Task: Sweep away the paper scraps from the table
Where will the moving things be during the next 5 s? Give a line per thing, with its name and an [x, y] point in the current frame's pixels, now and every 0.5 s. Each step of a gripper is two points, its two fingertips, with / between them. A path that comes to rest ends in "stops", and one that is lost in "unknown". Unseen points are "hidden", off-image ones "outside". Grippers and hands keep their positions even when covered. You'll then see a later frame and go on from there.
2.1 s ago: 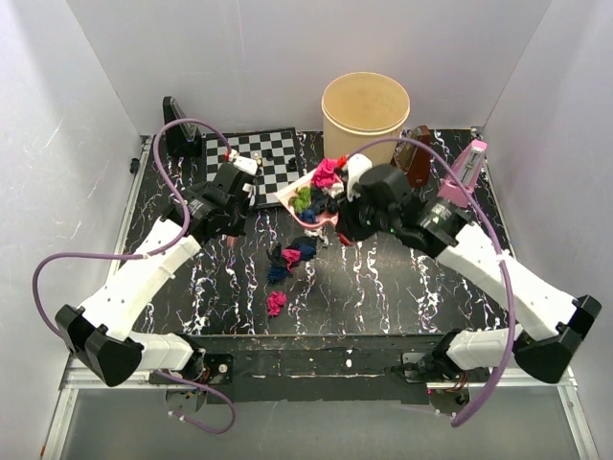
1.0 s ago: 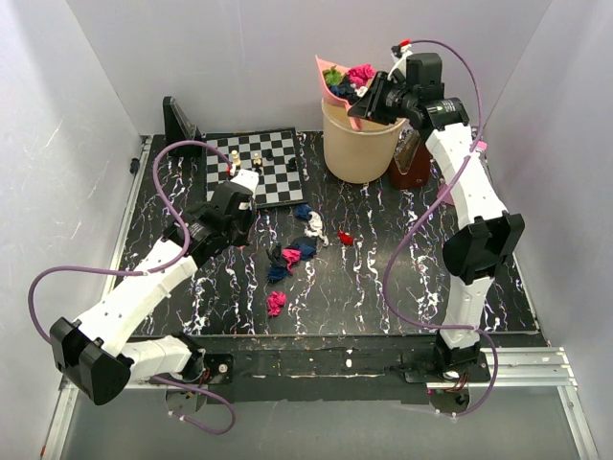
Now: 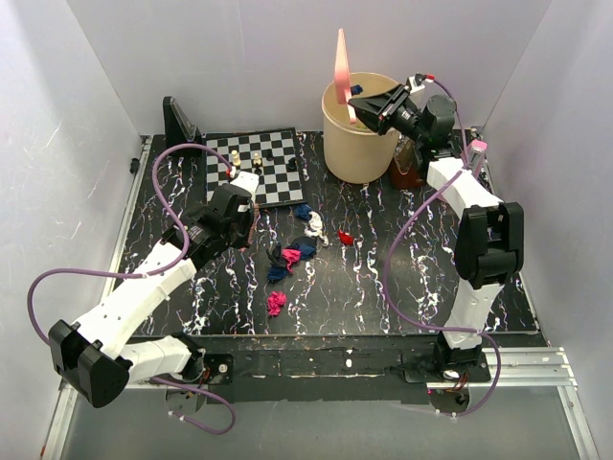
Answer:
pink dustpan: [343, 76] [363, 90] [366, 101] [366, 91] [366, 115] [366, 170] [389, 215] [419, 231] [409, 233] [406, 230] [417, 227]
robot's left gripper: [240, 231]/[242, 232] [241, 232]/[243, 232] [240, 233]/[243, 233] [240, 233]/[242, 233] [233, 229]/[235, 230] [219, 226]/[221, 226] [201, 219]/[204, 219] [214, 210]/[216, 210] [281, 194]/[283, 195] [312, 191]/[313, 193] [308, 231]/[309, 232]
robot's right gripper: [351, 101]/[351, 106] [365, 115]/[363, 120] [368, 108]/[365, 112] [369, 122]/[367, 127] [368, 102]/[367, 106] [350, 177]/[355, 176] [395, 246]/[402, 247] [420, 258]/[427, 261] [406, 261]/[413, 263] [408, 260]/[414, 262] [417, 258]/[425, 259]

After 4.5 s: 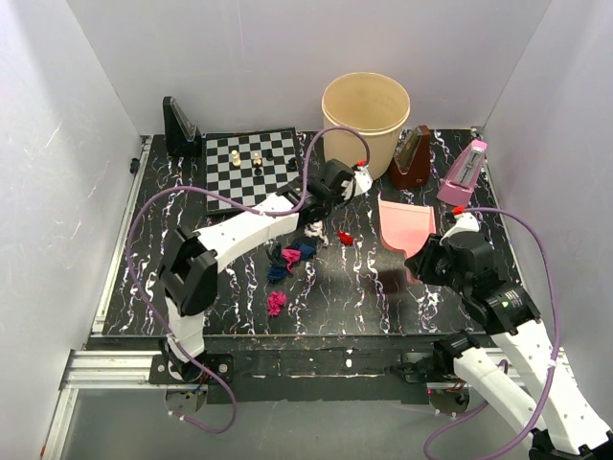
pink dustpan: [406, 230] [417, 227] [427, 224] [440, 221] [448, 218] [441, 219] [414, 226] [370, 250] [348, 276] [330, 308] [310, 326]
pink hand brush: hidden hidden hidden hidden [356, 240] [324, 237] [304, 220] [270, 197] [242, 258] [238, 266] [242, 273]
pink paper scrap: [290, 258] [290, 258] [289, 258] [289, 258] hidden hidden hidden [277, 273] stops
blue paper scrap: [277, 274] [277, 274] [277, 274] [277, 274] [277, 274] hidden [258, 285] stops
black paper scrap: [276, 256] [276, 256] [276, 256] [276, 256] hidden hidden hidden [262, 269] stops
blue paper scrap: [306, 249] [305, 252] [305, 255] [305, 255] hidden hidden hidden [292, 264] stops
blue paper scrap: hidden hidden [301, 232] hidden [301, 229] [297, 231] [280, 236] [282, 240] hidden hidden hidden
white paper scrap: [316, 228] [318, 235] [320, 242] [320, 244] hidden hidden hidden [303, 244] stops
red paper scrap: [345, 238] [345, 238] [345, 238] [345, 238] hidden hidden hidden [315, 249] stops
robot's left gripper: [312, 191]/[313, 192] [308, 230]/[309, 232] [301, 207]/[302, 209] [340, 199]/[340, 201] [346, 236]/[345, 238] [325, 248]/[324, 250] [316, 219]/[316, 221] [256, 207]/[257, 208] [242, 247]/[244, 247] [238, 260]/[240, 260] [244, 269]/[246, 270]
robot's right gripper: [408, 260]/[414, 262] [417, 258]/[424, 259] [423, 256]/[430, 258] [430, 257]/[437, 259] [441, 253]/[448, 255] [433, 255]/[440, 256] [413, 258]/[420, 259] [383, 276]/[390, 275] [366, 292]/[372, 289] [357, 325]/[362, 320] [333, 334]/[338, 329]

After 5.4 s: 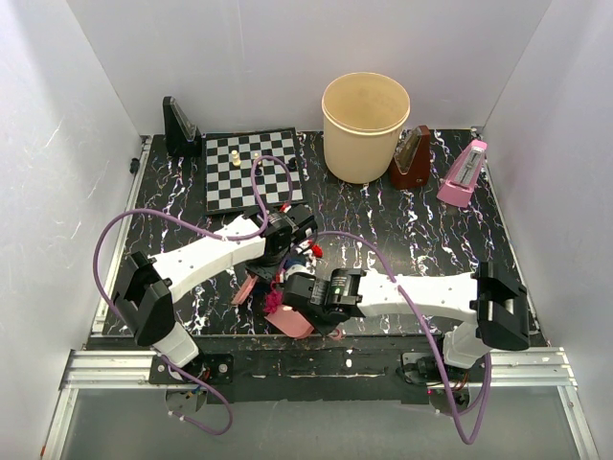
pink dustpan: [295, 318] [293, 316] [303, 314] [313, 309] [309, 298] [309, 289] [315, 279] [311, 264] [313, 230] [322, 162] [333, 110]
pink hand brush: [250, 281] [263, 282] [261, 272] [258, 264] [270, 268] [290, 269] [265, 258] [237, 257] [235, 257] hidden hidden
pink paper scrap: [273, 301] [275, 299] [269, 299] [263, 299] [268, 301] [292, 309] stops
pink paper scrap: [279, 274] [284, 273] [292, 276] [299, 280] [299, 279] hidden hidden hidden hidden hidden hidden
blue paper scrap: hidden hidden hidden [271, 279] [279, 284] [312, 294] [317, 285] [315, 275] [316, 241] [321, 170] [331, 118]
black paper scrap: hidden hidden hidden [287, 272] [291, 274] [316, 276] [319, 261] [318, 252] [321, 218] [330, 150] [340, 95]
blue paper scrap: [295, 262] hidden hidden [302, 263] [301, 264] hidden [325, 247] [325, 236] [328, 210] [339, 146] [348, 101]
robot's left gripper: [256, 278]/[258, 279] [266, 277]/[267, 278] [263, 262]/[265, 263] [257, 256]/[259, 257] [275, 262]/[277, 263] [288, 264]/[290, 265] [264, 250]/[266, 250] [234, 248]/[237, 249] [231, 253]/[233, 253] stops
robot's right gripper: [321, 329]/[326, 323] [319, 327]/[324, 322] [326, 328]/[332, 323] [339, 325]/[344, 321] [332, 311]/[337, 307] [335, 303]/[341, 299] [341, 298]/[347, 294] [340, 288]/[346, 283] [341, 255]/[347, 250] [342, 184]/[349, 181] [352, 137]/[359, 136]

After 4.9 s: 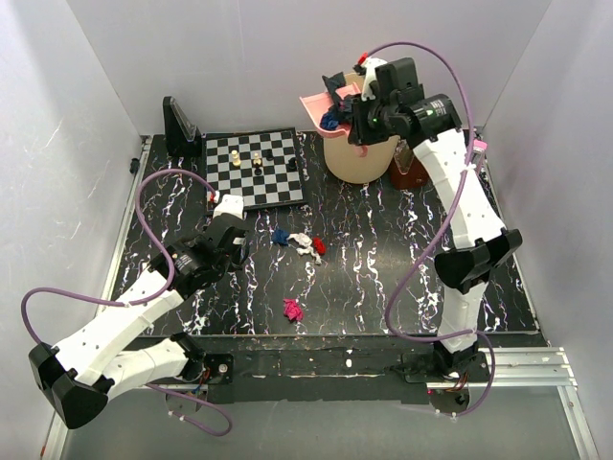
pink dustpan: [332, 112] [338, 96] [347, 100] [355, 91] [360, 85] [358, 80] [352, 186] [360, 236] [393, 221] [412, 213] [438, 205]
pink hand brush: hidden hidden hidden [237, 249] [237, 248] [238, 246] hidden hidden [289, 239] [280, 230] [332, 211]
blue paper scrap: [329, 121] [339, 100] [358, 109] hidden hidden hidden hidden hidden hidden hidden hidden
black paper scrap: [338, 97] [349, 85] [370, 96] hidden hidden hidden hidden hidden hidden hidden hidden
blue paper scrap: [347, 102] [357, 94] [364, 99] hidden hidden [374, 91] [368, 169] [365, 210] stops
blue paper scrap: [281, 237] [281, 237] [281, 237] [281, 237] [281, 237] [281, 237] [281, 237] [283, 239] [289, 245] [292, 248] [291, 249]
robot's left gripper: [230, 252]/[232, 252] [230, 253]/[233, 253] [230, 254]/[232, 254] [231, 254]/[233, 254] [230, 254]/[232, 254] [230, 254]/[232, 254] [237, 249]/[239, 250] [254, 229]/[255, 231] [274, 229]/[276, 231] [274, 225]/[276, 226] [328, 208]/[330, 208]
robot's right gripper: [350, 139]/[357, 137] [351, 117]/[356, 118] [359, 127]/[362, 132] [361, 108]/[361, 113] [369, 121]/[367, 126] [370, 109]/[370, 113] [360, 218]/[365, 219] [376, 264]/[383, 264] [406, 245]/[413, 246] [413, 241]/[420, 243] [429, 235]/[436, 238]

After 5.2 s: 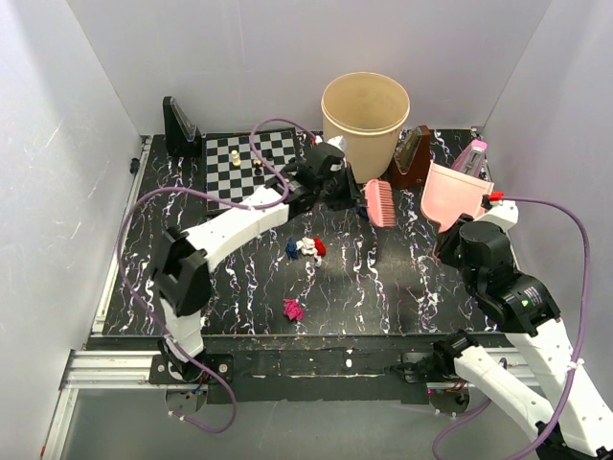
pink dustpan: [454, 200] [453, 206] [425, 214] [386, 230] [354, 263] [334, 290] [318, 288] [303, 281] [303, 277] [310, 267] [327, 231]
pink hand brush: [371, 201] [368, 216] [316, 233] [301, 227] hidden hidden hidden [283, 238] [291, 240] [290, 231] [257, 215]
blue paper scrap: [365, 210] hidden hidden hidden [278, 235] [277, 236] [280, 240] [291, 247] [304, 250] [316, 244] [339, 215]
blue paper scrap: [291, 249] [291, 249] [287, 250] [271, 256] [271, 256] [271, 256] [272, 256] [274, 259] [284, 264] [294, 259] [307, 222]
white paper scrap: [308, 248] [308, 248] [304, 250] [284, 259] [284, 259] [284, 259] [284, 258] [286, 259] [299, 266] [309, 263] [323, 230]
red paper scrap: [319, 245] [319, 245] [315, 248] [297, 260] [297, 260] [297, 260] [297, 259] [298, 258] [309, 259] [318, 257] [336, 228]
robot's left gripper: [363, 203]/[364, 202] [366, 214]/[367, 212] [302, 238]/[304, 237] [294, 222]/[296, 222] [258, 202]/[260, 203] [265, 223]/[266, 224] [275, 228]/[276, 229] [288, 235]/[289, 237] [295, 237]/[297, 238] [289, 224]/[291, 225] [240, 208]/[242, 209]
robot's right gripper: [439, 235]/[447, 238] [445, 241]/[452, 244] [425, 244]/[432, 245] [394, 256]/[401, 256] [370, 288]/[376, 285] [360, 308]/[365, 304] [344, 307]/[349, 303] [327, 294]/[332, 290] [326, 290]/[332, 286] [334, 284]/[340, 280] [347, 273]/[354, 270]

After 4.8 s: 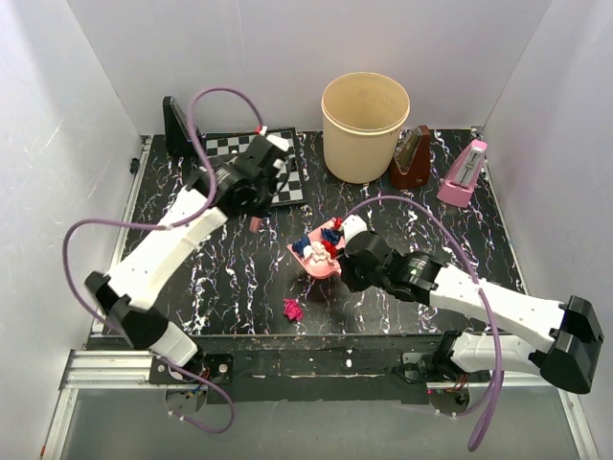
pink dustpan: [320, 253] [341, 190] [343, 125] [346, 100] [355, 74] [371, 85] [376, 95] [367, 98] [348, 119] [342, 204] [359, 227]
pink hand brush: [257, 215] hidden hidden hidden [230, 225] hidden hidden hidden hidden hidden hidden
blue paper scrap: [330, 235] [356, 177] [361, 119] [363, 108] hidden hidden hidden hidden hidden hidden hidden
blue paper scrap: [302, 245] [318, 178] [327, 110] [343, 86] [359, 75] hidden hidden hidden hidden hidden hidden
white paper scrap: [317, 252] [334, 188] [340, 121] [353, 95] [370, 76] hidden hidden hidden hidden hidden hidden
red paper scrap: [329, 248] [349, 188] [354, 125] [359, 110] hidden hidden hidden hidden hidden hidden hidden
robot's left gripper: [256, 206]/[258, 207] [228, 228]/[230, 228] [222, 236]/[225, 237] [221, 234]/[223, 234] [221, 234]/[224, 235] [221, 235]/[224, 235] [220, 237]/[222, 237] [222, 238]/[224, 238] [230, 242]/[232, 243] [252, 253]/[253, 253] [288, 297]/[289, 298]
robot's right gripper: [342, 276]/[349, 273] [358, 217]/[365, 215] [357, 145]/[364, 145] [359, 123]/[362, 127] [365, 95]/[365, 100] [379, 103]/[376, 109] [383, 112]/[380, 118] [382, 85]/[380, 91] [356, 147]/[358, 148] [370, 253]/[376, 253] [378, 261]/[384, 261]

